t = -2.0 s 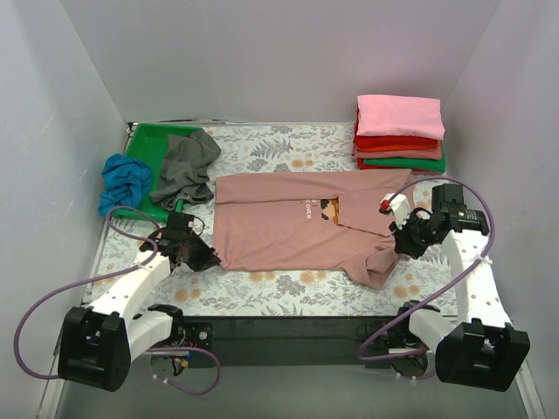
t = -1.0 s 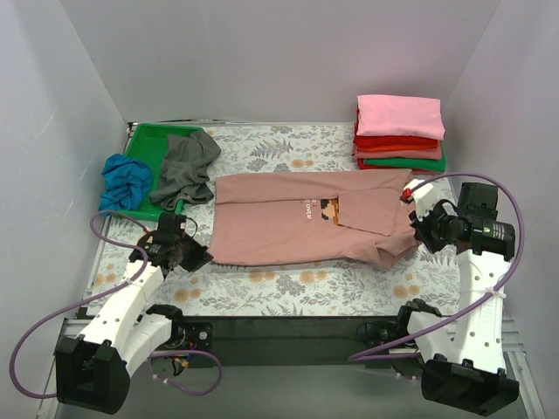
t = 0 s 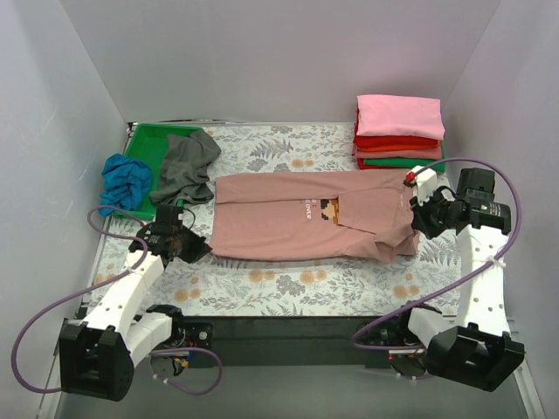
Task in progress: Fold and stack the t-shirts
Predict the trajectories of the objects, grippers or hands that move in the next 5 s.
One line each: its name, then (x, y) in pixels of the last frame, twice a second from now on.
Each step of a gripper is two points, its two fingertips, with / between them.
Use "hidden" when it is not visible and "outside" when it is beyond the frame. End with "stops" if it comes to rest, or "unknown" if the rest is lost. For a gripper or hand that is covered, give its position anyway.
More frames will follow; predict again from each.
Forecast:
dusty pink printed t-shirt: (314, 216) (315, 214) (315, 212) (315, 210) (315, 208) stops
robot's left gripper: (208, 250)/(209, 248) (210, 245)/(211, 243) (211, 237)/(212, 235) (213, 227)/(214, 225) (212, 222)/(213, 220) (213, 218)/(214, 216) (214, 214)/(215, 212) (214, 211)/(215, 209) (213, 209)/(215, 206) (204, 201)/(213, 190) (199, 210)/(213, 203)
robot's right gripper: (414, 224)/(414, 224) (414, 215)/(414, 215) (412, 210)/(412, 210) (409, 200)/(409, 200) (407, 189)/(407, 189) (405, 181)/(405, 181) (403, 175)/(403, 175) (400, 173)/(400, 173) (398, 173)/(398, 173) (394, 171)/(394, 171) (386, 166)/(386, 166)

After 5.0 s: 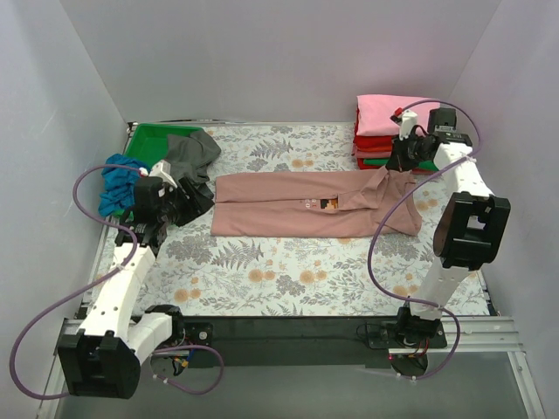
robot's left gripper: (199, 209)/(212, 201) (203, 218)/(216, 212) (203, 219)/(217, 214) (214, 226)/(227, 221) (218, 228)/(230, 224) stops
robot's right gripper: (387, 166)/(387, 166) (376, 166)/(376, 166) (367, 167)/(377, 160) (412, 226)/(422, 222) (410, 228)/(415, 226) (422, 214)/(422, 214) (409, 205)/(417, 201) (369, 206)/(376, 202) (372, 206)/(378, 203) (373, 205)/(373, 205) (370, 205)/(377, 200)

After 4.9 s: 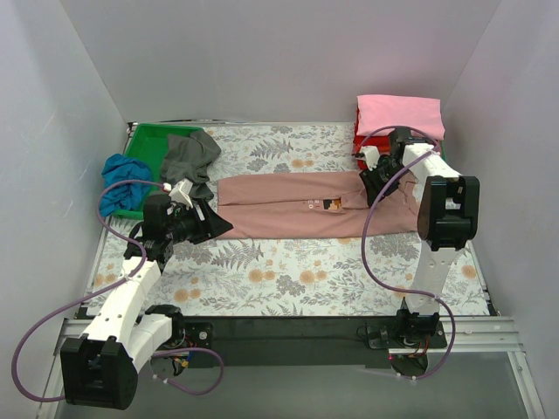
robot's left gripper: (220, 230)/(232, 225) (220, 230)/(232, 225) (220, 230)/(232, 225) (220, 230)/(232, 225) (220, 230)/(232, 225) (220, 230)/(232, 226) (220, 230)/(232, 226) (220, 230)/(232, 226) (220, 231)/(233, 226) (207, 246)/(220, 235) (210, 245)/(219, 233)
robot's right gripper: (369, 205)/(376, 200) (371, 206)/(377, 201) (372, 208)/(373, 207) (363, 191)/(363, 191) (338, 187)/(339, 186) (341, 172)/(345, 166) (372, 185)/(372, 185) (363, 182)/(363, 182) (350, 174)/(351, 173) (331, 213)/(335, 198) (345, 234)/(350, 217)

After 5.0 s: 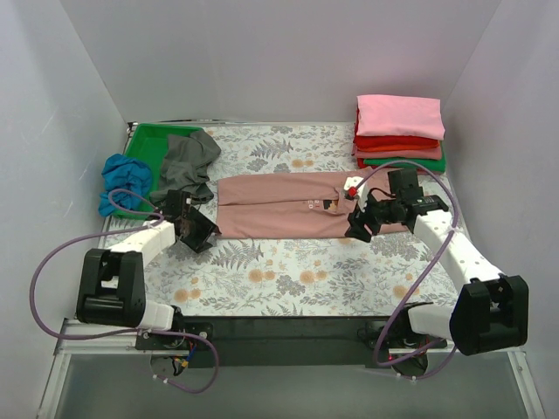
dusty pink printed t-shirt: (319, 204) (317, 211) (312, 230) (310, 231) (309, 231) (309, 231) (288, 236) (256, 243) (252, 244) (251, 241) (275, 216)
robot's left gripper: (210, 245)/(219, 233) (216, 247)/(217, 245) (224, 285)/(229, 278) (241, 226)/(257, 216) (290, 193)/(304, 200) (299, 197)/(303, 199) (272, 214)/(274, 214) (228, 217)/(237, 214) (188, 177)/(217, 169) (187, 192)/(216, 186) (187, 200)/(216, 194)
robot's right gripper: (345, 234)/(350, 217) (352, 237)/(358, 221) (371, 224)/(382, 210) (378, 223)/(390, 213) (379, 230)/(389, 221) (379, 229)/(389, 220) (378, 230)/(388, 221) (362, 231)/(372, 223) (328, 206)/(347, 203) (335, 193)/(335, 193) (330, 153)/(342, 147)

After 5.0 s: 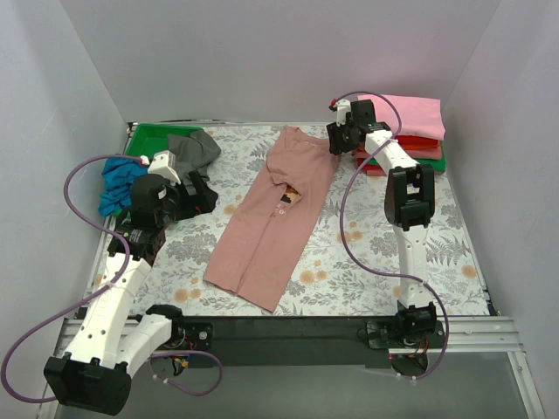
dusty pink printed t-shirt: (275, 216) (275, 216) (275, 216) (275, 216) (276, 217) (281, 220) (292, 226) stops
robot's left gripper: (187, 200)/(216, 193) (195, 212)/(223, 204) (207, 245)/(231, 232) (200, 263)/(225, 247) (191, 262)/(216, 245) (194, 262)/(218, 245) (217, 259)/(238, 245) (239, 229)/(258, 217) (250, 206)/(266, 198) (265, 191)/(275, 184) (274, 193)/(282, 188)
robot's right gripper: (330, 152)/(341, 147) (325, 184)/(339, 163) (319, 268)/(313, 239) (297, 305)/(282, 286) (279, 305)/(269, 293) (293, 308)/(293, 308) (349, 313)/(338, 301) (351, 268)/(349, 251) (356, 245)/(362, 231) (355, 245)/(361, 231) (349, 249)/(353, 237)

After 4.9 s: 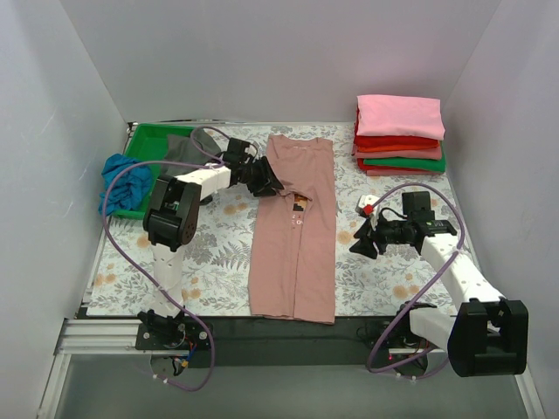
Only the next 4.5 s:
robot's left gripper: (275, 193)/(283, 188) (275, 190)/(281, 187) (280, 186)/(281, 185) (279, 192)/(280, 191) (279, 195)/(280, 194) (273, 205)/(281, 199) (240, 191)/(263, 188) (244, 282)/(264, 274) (240, 307)/(262, 293) (245, 309)/(264, 297)
robot's right gripper: (349, 248)/(354, 236) (349, 248)/(353, 236) (349, 248)/(353, 236) (349, 248)/(354, 235) (350, 248)/(354, 235) (350, 247)/(354, 235) (342, 266)/(343, 246) (337, 312)/(325, 291) (337, 310)/(325, 288) (337, 307)/(326, 284)

